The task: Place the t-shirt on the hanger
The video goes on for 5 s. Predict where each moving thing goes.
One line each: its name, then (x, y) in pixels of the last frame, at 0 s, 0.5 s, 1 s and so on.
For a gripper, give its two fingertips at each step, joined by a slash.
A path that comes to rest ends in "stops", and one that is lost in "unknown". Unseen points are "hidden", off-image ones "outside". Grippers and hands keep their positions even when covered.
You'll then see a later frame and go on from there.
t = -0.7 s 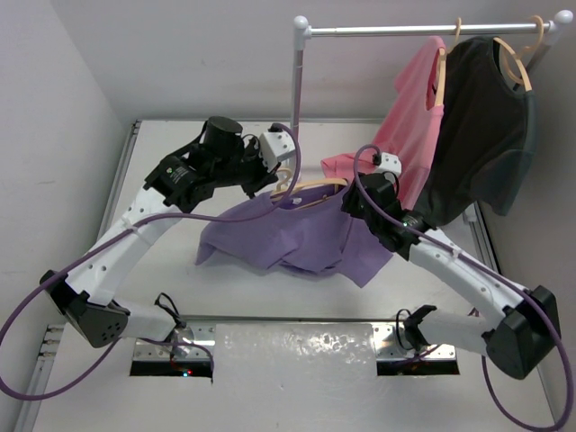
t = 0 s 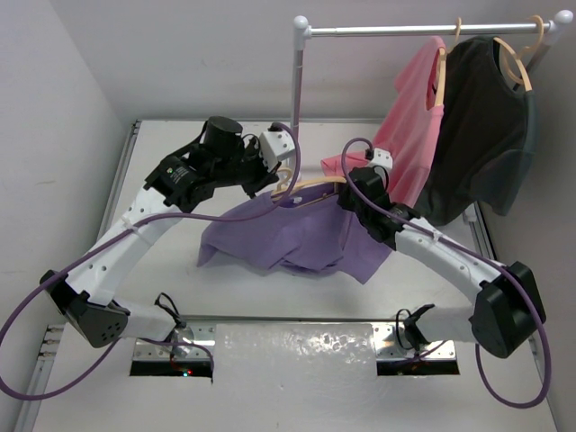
purple t-shirt: (300, 230) (288, 231) (283, 229) (281, 225) (286, 230) (295, 229) (308, 239) (334, 215) (356, 173) (341, 139) (337, 131)
wooden hanger: (301, 187) (290, 188) (286, 188) (286, 192) (284, 198) (286, 194) (302, 200) (350, 155) (379, 76) (365, 45) (359, 35)
robot's left gripper: (278, 176)/(279, 178) (275, 177)/(276, 179) (278, 167)/(279, 169) (277, 181)/(277, 183) (280, 190)/(280, 192) (281, 189)/(281, 192) (269, 166)/(273, 210) (249, 132)/(271, 172) (238, 136)/(264, 173) (224, 140)/(253, 176) (218, 143)/(248, 179)
robot's right gripper: (342, 190)/(347, 191) (333, 178)/(334, 178) (303, 204)/(330, 187) (316, 210)/(329, 174) (300, 215)/(309, 182) (303, 213)/(303, 209) (314, 229)/(316, 226) (353, 203)/(357, 201) (383, 131)/(388, 130) (362, 97)/(366, 96) (354, 84)/(359, 84)

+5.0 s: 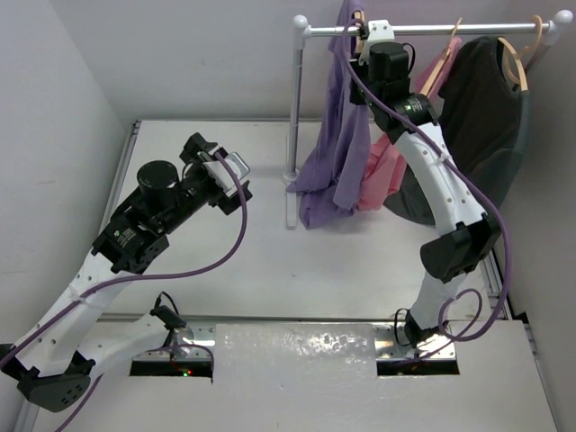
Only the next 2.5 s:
wooden hanger: (359, 34) (358, 36) (355, 60) stops
robot's left gripper: (217, 143)/(248, 179) (216, 144)/(247, 179) (217, 148)/(247, 182) (196, 193)/(226, 216) (166, 215)/(200, 227) (148, 217)/(185, 216)
robot's right gripper: (354, 83)/(358, 83) (352, 86)/(356, 86) (350, 105)/(388, 97) (362, 142)/(401, 116) (335, 248)/(360, 232) (342, 256)/(368, 244)

